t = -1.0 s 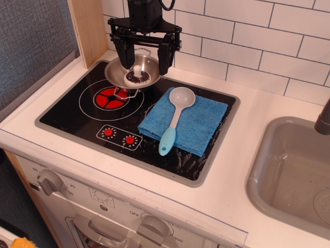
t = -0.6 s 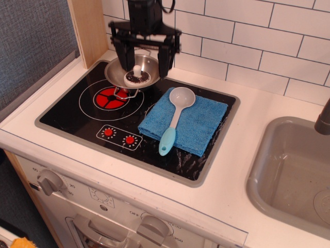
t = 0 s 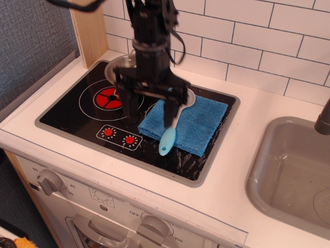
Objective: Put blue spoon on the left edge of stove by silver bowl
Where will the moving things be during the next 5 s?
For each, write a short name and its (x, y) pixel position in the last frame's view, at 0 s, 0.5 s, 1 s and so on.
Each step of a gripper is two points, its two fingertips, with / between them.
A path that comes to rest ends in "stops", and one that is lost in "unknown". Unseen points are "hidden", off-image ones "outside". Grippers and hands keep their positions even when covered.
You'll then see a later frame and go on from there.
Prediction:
spoon with blue handle: (175, 119) (177, 119) (176, 118) (174, 117) (173, 117) (175, 114) (176, 114) (176, 113) (176, 113) (168, 90) (120, 42)
black robot gripper: (131, 120)/(169, 128) (132, 142)/(171, 154) (133, 151)/(168, 163) (139, 158)/(160, 165) (145, 162)/(156, 166) (139, 133)/(147, 135) (139, 131)/(150, 133) (142, 140)/(158, 144) (145, 149)/(166, 154) (139, 126)/(157, 129) (94, 77)/(111, 80)

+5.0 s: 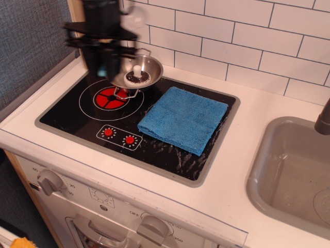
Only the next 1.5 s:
spoon with blue handle: (120, 42) (109, 56) (97, 71) (86, 85)
black robot gripper: (94, 77)/(111, 80) (78, 80)/(101, 84) (61, 82)/(91, 88) (45, 85)/(80, 93)

